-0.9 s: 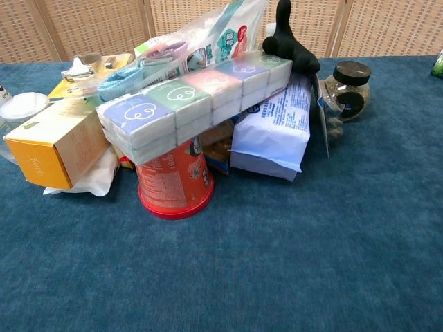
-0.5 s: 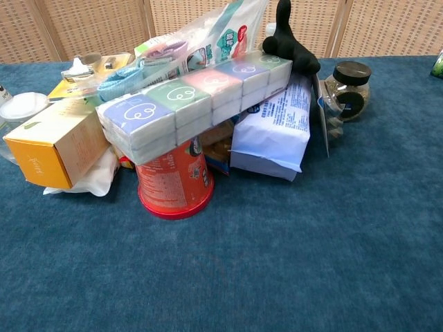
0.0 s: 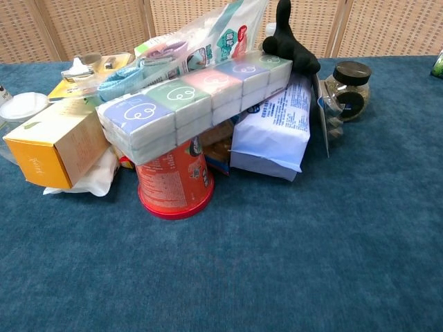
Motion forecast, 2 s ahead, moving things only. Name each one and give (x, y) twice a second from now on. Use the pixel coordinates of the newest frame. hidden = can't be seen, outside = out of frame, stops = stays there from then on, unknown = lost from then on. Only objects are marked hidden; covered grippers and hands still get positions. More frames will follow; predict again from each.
clear plastic bottle with white label: (1, 123) (1, 123) (7, 113) (4, 102) hidden
orange and cream carton: (60, 141) (60, 141) (68, 140) stops
clear jar with white lid: (29, 118) (29, 118) (40, 113) (36, 114) (30, 117)

